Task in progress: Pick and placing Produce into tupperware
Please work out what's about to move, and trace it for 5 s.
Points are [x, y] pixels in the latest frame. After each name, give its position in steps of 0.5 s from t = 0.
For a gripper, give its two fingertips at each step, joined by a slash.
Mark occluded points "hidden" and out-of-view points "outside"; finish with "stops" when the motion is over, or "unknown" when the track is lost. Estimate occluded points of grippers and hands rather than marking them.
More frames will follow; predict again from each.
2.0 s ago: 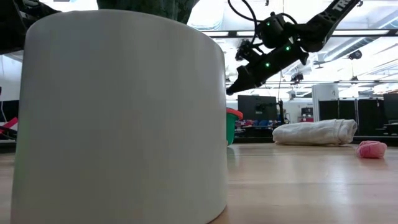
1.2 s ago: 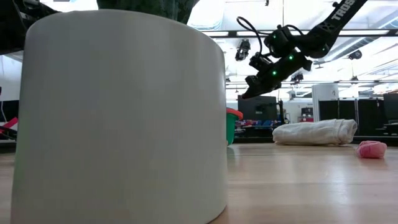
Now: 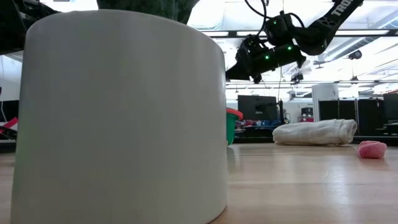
robot's right gripper: [222, 77]/[223, 77] [216, 64]/[217, 66] [197, 66]/[199, 68] [200, 88]/[201, 89] [207, 109]/[208, 110] [209, 115]/[211, 115] [211, 117]/[213, 117] [210, 116]/[214, 117] [202, 88]/[205, 91] [224, 26]/[225, 33] outside

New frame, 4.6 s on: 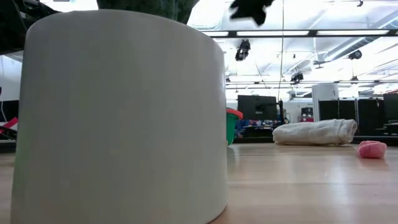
robot's right gripper: [231, 10]/[231, 18] outside [310, 21]/[307, 34] [348, 63]/[345, 72] [354, 88]/[353, 94] [342, 98]/[348, 101] [361, 122]/[371, 125] [354, 148]/[373, 148] [355, 149]/[374, 149] [360, 149]/[377, 149] [363, 149]/[374, 149]

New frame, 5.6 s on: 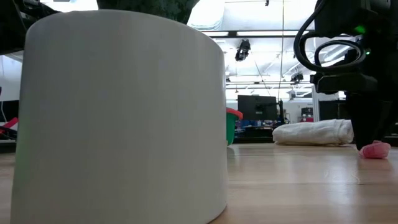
pink toy food chunk: [372, 147] [361, 144] [322, 98] [303, 28] hidden hidden hidden hidden hidden hidden hidden
robot's right gripper: [366, 149]/[370, 149] [355, 144]/[358, 144] [315, 96]/[317, 97] [300, 26]/[299, 29] outside outside outside outside outside outside outside

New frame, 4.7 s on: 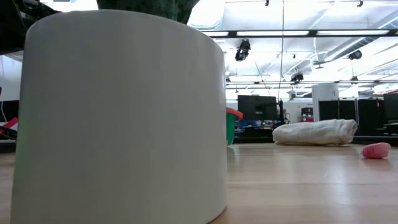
pink toy food chunk: hidden hidden hidden hidden hidden hidden hidden hidden [234, 9] [226, 0] [208, 28]
robot's right gripper: outside outside outside outside outside outside outside outside [231, 8]/[233, 9] outside [206, 25]/[208, 26]

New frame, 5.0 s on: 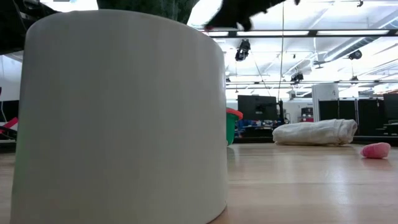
pink toy food chunk: [208, 28] hidden hidden hidden [233, 42] hidden hidden hidden hidden hidden [229, 56]
robot's right gripper: [206, 25]/[208, 26] outside [198, 44]/[198, 44] outside [232, 33]/[232, 34] [202, 43]/[202, 43] [207, 12]/[207, 13] [223, 69]/[223, 69] [209, 20]/[209, 20] [212, 7]/[212, 8] [221, 65]/[221, 65]

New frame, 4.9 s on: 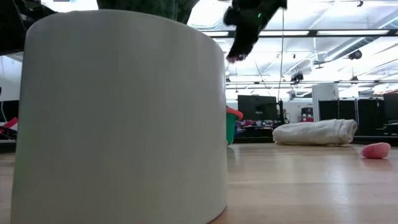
pink toy food chunk: [232, 59] [218, 41] [203, 23] hidden hidden hidden hidden hidden hidden hidden hidden
robot's right gripper: [229, 58]/[229, 58] [197, 47]/[197, 47] [202, 21]/[203, 21] [204, 32]/[204, 33] [214, 54]/[215, 54] [211, 81]/[212, 82] [205, 92]/[206, 93] [207, 94]/[208, 94] [208, 94]/[208, 94] [207, 97]/[208, 97] [212, 105]/[212, 105]

